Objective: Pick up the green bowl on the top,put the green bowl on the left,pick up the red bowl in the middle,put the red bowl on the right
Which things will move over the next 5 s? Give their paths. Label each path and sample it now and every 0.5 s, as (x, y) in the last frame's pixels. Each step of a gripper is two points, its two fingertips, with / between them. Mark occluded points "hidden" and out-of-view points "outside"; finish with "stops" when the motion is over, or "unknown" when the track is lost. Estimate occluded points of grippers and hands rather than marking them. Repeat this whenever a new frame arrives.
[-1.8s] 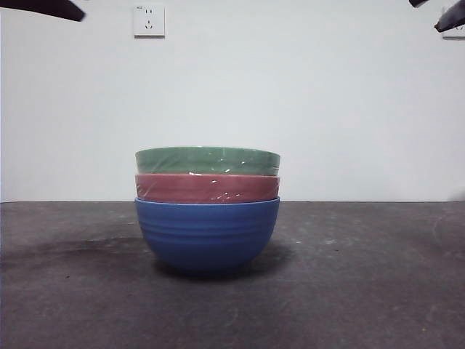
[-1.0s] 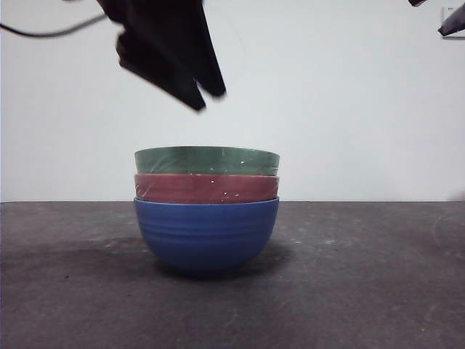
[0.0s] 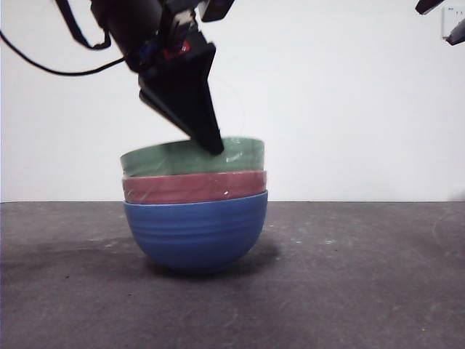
green bowl: (195, 179) (96, 36) (44, 194) (44, 217) (45, 235) stops
red bowl: (195, 209) (202, 210) (201, 210) (201, 210) (201, 210) (201, 210) (206, 210) (214, 155) (358, 119) (393, 215) (377, 236)
left gripper: (211, 151)/(218, 152) outside (78, 167)/(84, 169) (78, 115)/(107, 106) (59, 32)/(104, 5) outside outside outside outside outside outside
right gripper: (418, 11)/(449, 42) (419, 12)/(449, 42) (419, 12)/(449, 43) (385, 6)/(413, 39) (316, 2)/(344, 35) (148, 122)/(186, 137) (157, 170)/(174, 171) (168, 124)/(176, 122) (307, 95)/(313, 92) (332, 188)/(339, 184) (305, 190)/(340, 184)

